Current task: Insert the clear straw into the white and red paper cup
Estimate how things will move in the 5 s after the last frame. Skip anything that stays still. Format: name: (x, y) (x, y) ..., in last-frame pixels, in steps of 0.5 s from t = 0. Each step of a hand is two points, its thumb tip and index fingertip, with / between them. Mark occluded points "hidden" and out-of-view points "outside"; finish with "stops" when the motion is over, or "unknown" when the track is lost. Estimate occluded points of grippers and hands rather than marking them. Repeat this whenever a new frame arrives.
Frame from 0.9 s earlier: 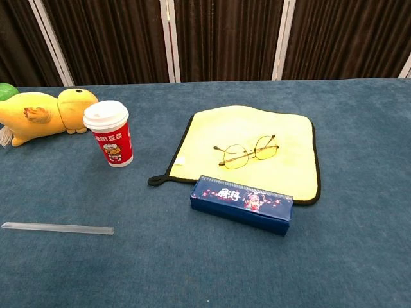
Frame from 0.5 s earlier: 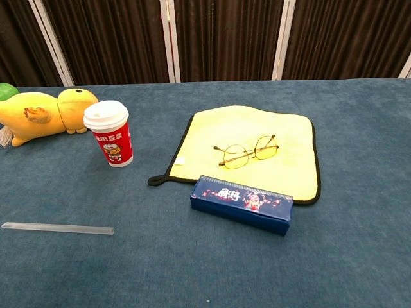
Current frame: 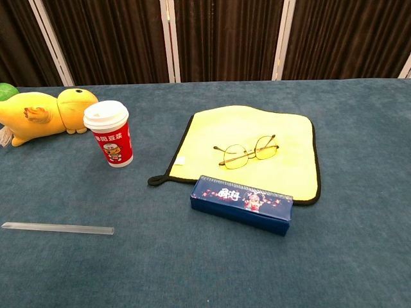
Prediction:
clear plastic straw: (58, 228) (58, 228) (58, 228) (58, 228) (58, 228) (56, 227) (59, 186) (85, 82) (90, 48) (89, 46) (93, 55)
five-fingered robot hand: outside outside (28, 223)/(41, 204) (67, 231)/(77, 218) (74, 235)/(83, 223) (74, 237)/(80, 227) (81, 193)/(86, 183) (96, 79)/(96, 67) (94, 35)/(92, 25) (92, 28)/(89, 19) (96, 38)/(93, 28)

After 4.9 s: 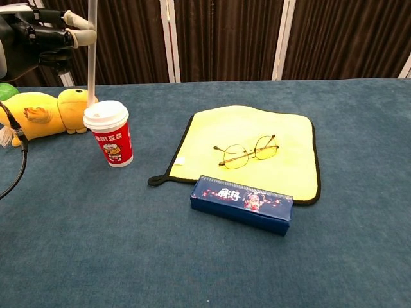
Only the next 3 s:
clear plastic straw: (92, 54) (98, 58) (99, 73) (100, 92) (101, 123) stops
five-fingered robot hand: (94, 37)/(92, 27) (101, 42)/(98, 32) (102, 57)/(99, 47) (101, 69)/(99, 59) (94, 69)/(90, 53) (73, 60)/(73, 30) outside

